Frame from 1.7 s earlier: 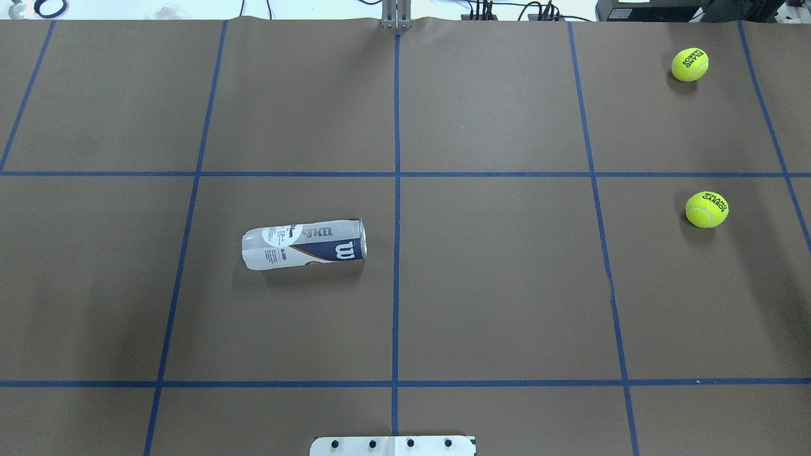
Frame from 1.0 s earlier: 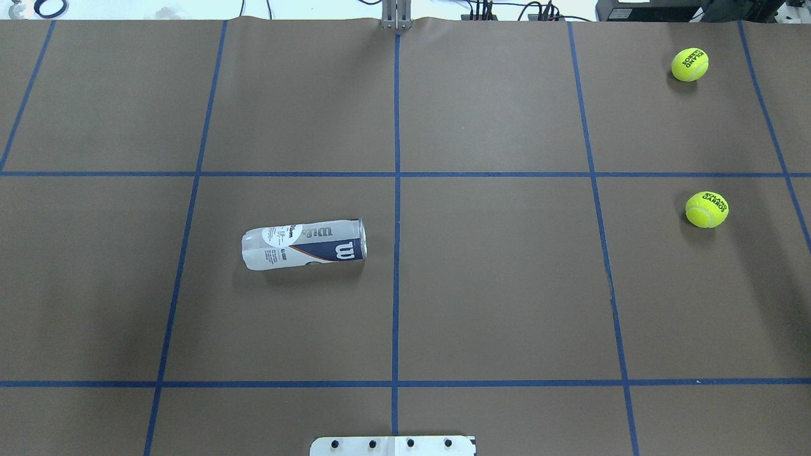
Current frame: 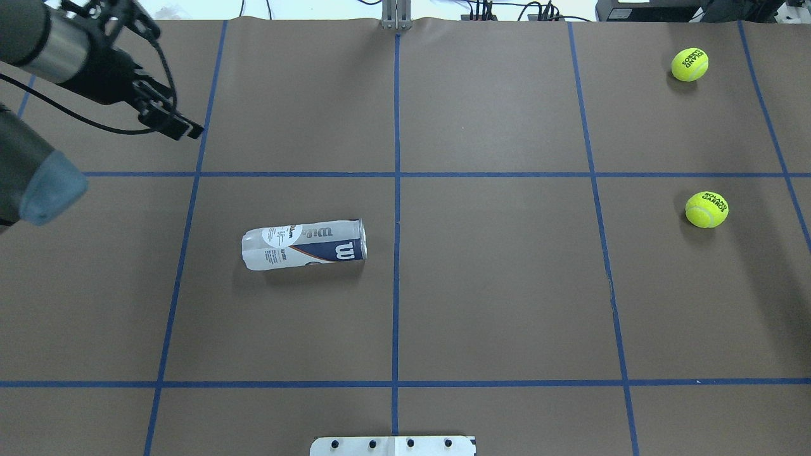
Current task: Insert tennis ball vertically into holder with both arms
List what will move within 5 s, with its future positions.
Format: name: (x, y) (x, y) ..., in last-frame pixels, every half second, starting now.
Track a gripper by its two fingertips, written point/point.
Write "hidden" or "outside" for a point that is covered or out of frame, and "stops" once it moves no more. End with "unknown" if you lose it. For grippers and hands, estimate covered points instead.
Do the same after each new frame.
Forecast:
white and navy tennis ball can: (304, 244) (304, 244) (304, 244) (304, 244) (304, 244) (304, 244) (304, 244) (304, 244) (311, 234) (339, 217) (370, 181)
robot's left gripper: (173, 99)/(199, 134) (269, 123)/(283, 169) (323, 179)/(332, 227) (347, 198)/(354, 246) (357, 199)/(364, 245) (359, 207)/(365, 253) (360, 219)/(365, 264) (359, 219)/(364, 263) (364, 214)/(368, 253) (386, 177)/(399, 219) (415, 107)/(446, 146)

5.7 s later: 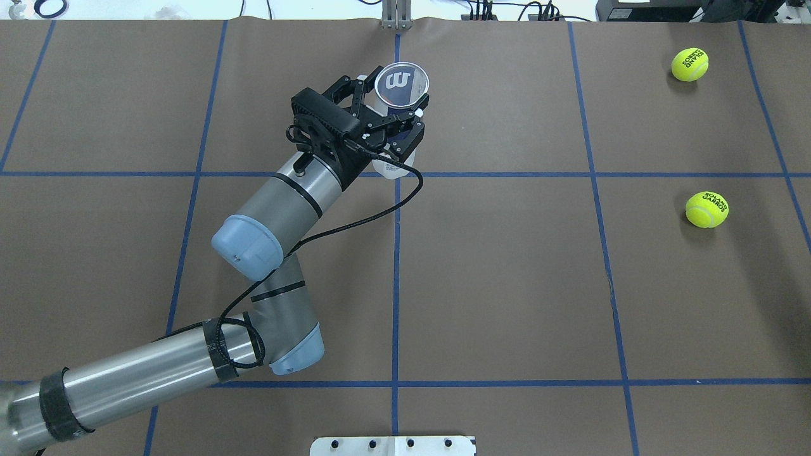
white and navy tennis ball can: (398, 120) (384, 135) (377, 148) (376, 153) (372, 157) stops
robot's left gripper: (385, 73)/(425, 97) (361, 94)/(398, 116) (361, 111)/(397, 135) (361, 116)/(397, 140) (358, 115)/(398, 142) (356, 101)/(402, 133) (336, 47)/(389, 81) (256, 69)/(307, 97) (207, 96)/(257, 113) (196, 110)/(246, 116) (198, 110)/(248, 116)
robot's right gripper: outside outside outside outside outside outside outside outside outside (774, 171)/outside (713, 199)/(761, 194)

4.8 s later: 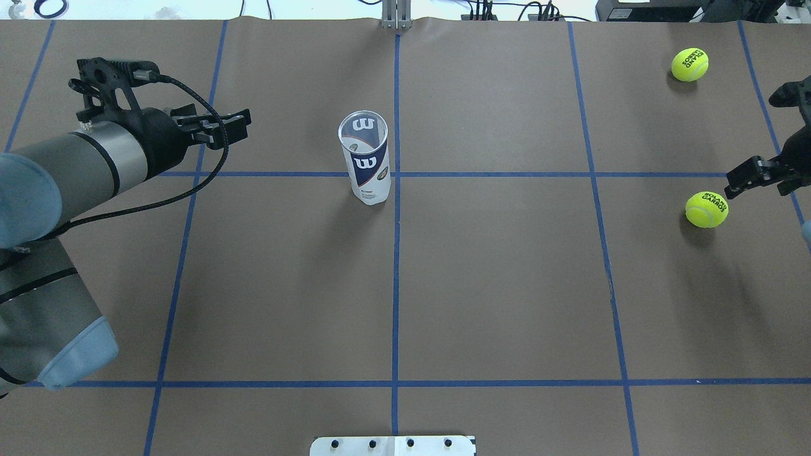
yellow tennis ball: (707, 209) (707, 209) (708, 209) (706, 209) (697, 197) (689, 165) (668, 127) (641, 105) (624, 102) (618, 103) (614, 103)
robot's left gripper: (197, 110)/(247, 115) (198, 112)/(248, 118) (198, 113)/(248, 119) (197, 113)/(247, 119) (202, 111)/(252, 118) (252, 161)/(296, 176) (307, 219)/(351, 240) (331, 221)/(373, 241) (343, 207)/(385, 227) (342, 182)/(385, 200) (346, 177)/(389, 195)
robot's right gripper: (728, 194)/(777, 191) (693, 204)/(737, 197) (692, 210)/(735, 203) (686, 217)/(726, 210) (678, 210)/(708, 205) (670, 173)/(699, 170) (650, 128)/(680, 129) (616, 107)/(649, 110) (601, 105)/(635, 109) (595, 106)/(628, 110) (591, 107)/(625, 111)

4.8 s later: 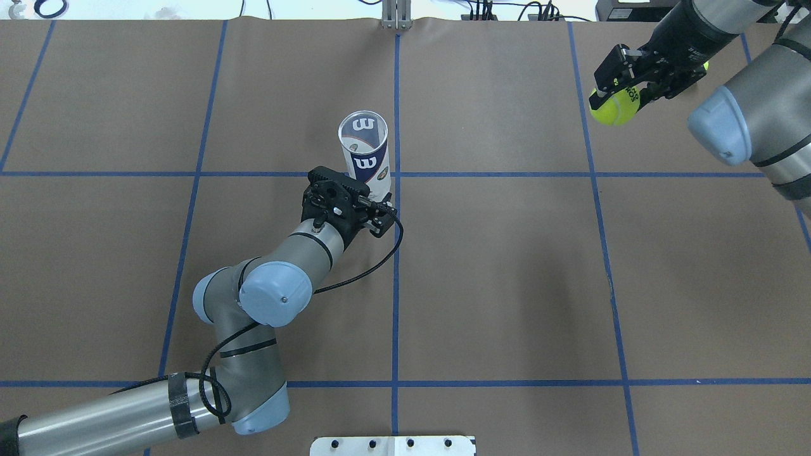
yellow tennis ball: (615, 103) (612, 103) (599, 102) (576, 101) (505, 100) (431, 116) (398, 105) (386, 96) (377, 94) (374, 107) (376, 132)
robot's left gripper: (345, 178)/(388, 196) (346, 172)/(388, 190) (351, 170)/(393, 188) (353, 167)/(394, 184) (357, 166)/(390, 179) (359, 162)/(389, 174) stops
robot's right gripper: (592, 107)/(625, 110) (590, 107)/(624, 110) (587, 107)/(620, 110) (555, 103)/(590, 108) (478, 103)/(517, 110) (405, 120)/(446, 125) (372, 108)/(415, 113) (358, 95)/(400, 100) (354, 97)/(395, 101) (350, 101)/(391, 104) (342, 98)/(399, 103)

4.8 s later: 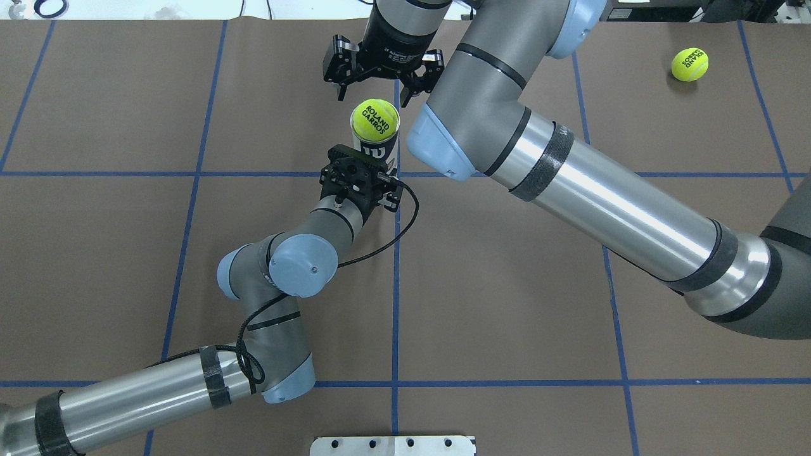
yellow tennis ball: (375, 120) (378, 151) (378, 151) (379, 150) (379, 148) stops
robot's right gripper: (343, 98)/(399, 103) (343, 96)/(400, 102) (429, 44)/(482, 47) (596, 32)/(640, 18) (665, 60)/(701, 39) (691, 72)/(727, 47) (685, 67)/(721, 40) (671, 71)/(707, 44) (676, 73)/(712, 46) stops

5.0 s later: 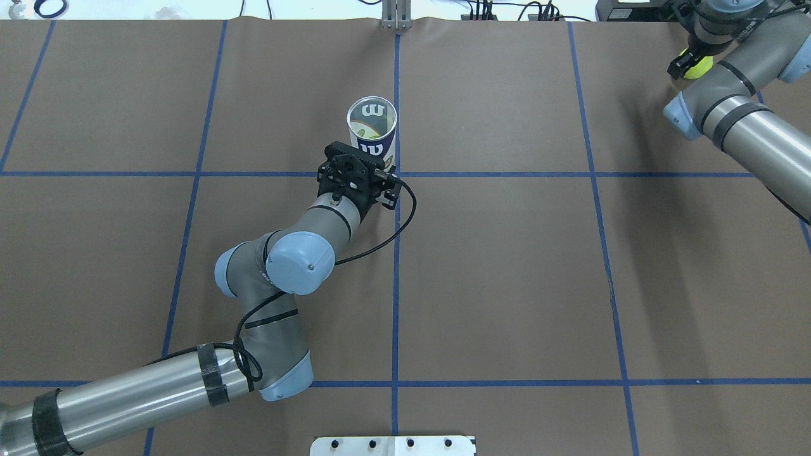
yellow tennis ball: (374, 144) (375, 144) (375, 146) (375, 145) (375, 144) (375, 146) (375, 148) (377, 150) (378, 155) (378, 159) (379, 164)
robot's right gripper: (680, 74)/(713, 47) (682, 68)/(704, 51) (687, 47)/(700, 38) (699, 27)/(699, 27) (690, 7)/outside outside (697, 6)/(745, 5) (684, 26)/(730, 25) (681, 50)/(726, 49) (682, 57)/(727, 55) (676, 61)/(721, 59)

